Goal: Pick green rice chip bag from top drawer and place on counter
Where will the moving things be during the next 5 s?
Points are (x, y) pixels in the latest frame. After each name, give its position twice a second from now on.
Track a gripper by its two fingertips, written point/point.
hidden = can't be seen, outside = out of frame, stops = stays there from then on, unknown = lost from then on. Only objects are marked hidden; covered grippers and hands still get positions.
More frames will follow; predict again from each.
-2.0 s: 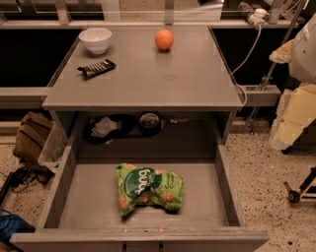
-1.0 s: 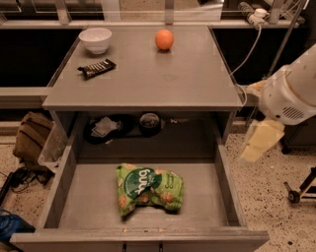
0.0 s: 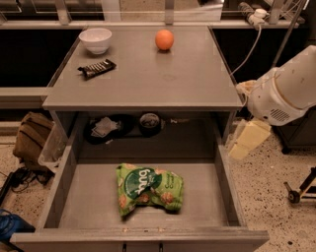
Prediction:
green rice chip bag: (149, 189) (149, 189) (149, 189) (149, 189) (149, 189) (149, 189) (149, 189) (149, 189) (149, 189) (150, 187) (152, 180)
robot gripper: (230, 157)/(236, 87) (197, 173)/(199, 105) (176, 181)/(177, 118) (175, 183)/(176, 120) (165, 196)/(169, 133) (154, 208)/(162, 145) (147, 208)/(157, 149) (145, 208)/(154, 151) (146, 210)/(154, 158) (147, 206)/(154, 163) (149, 194)/(157, 160)

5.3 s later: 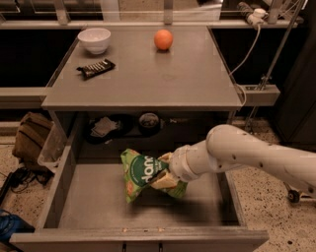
green rice chip bag: (153, 175) (158, 147) (160, 136) (162, 123) (167, 102) (174, 77) (178, 62) (177, 59) (181, 60) (179, 62) (178, 62)
robot gripper: (151, 185)/(158, 159) (157, 158)/(165, 131) (159, 148)/(166, 121) (160, 134)/(167, 106) (165, 114)/(173, 85) (172, 90)/(180, 60) (175, 74)/(185, 46) (174, 70)/(182, 44) (177, 70)/(187, 46) (175, 72)/(184, 48) (175, 73)/(184, 49)

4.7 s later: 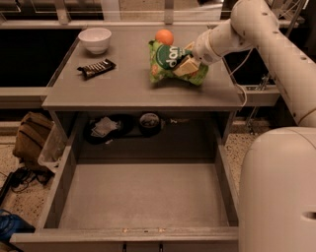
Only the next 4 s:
robot gripper: (175, 73)/(184, 49) (175, 73)/(184, 49) (174, 74)/(185, 47) (177, 86)/(189, 39) (178, 84)/(190, 37) (197, 64)/(214, 15) (219, 33)/(238, 0) (260, 23)/(281, 0) (296, 31)/(314, 0)

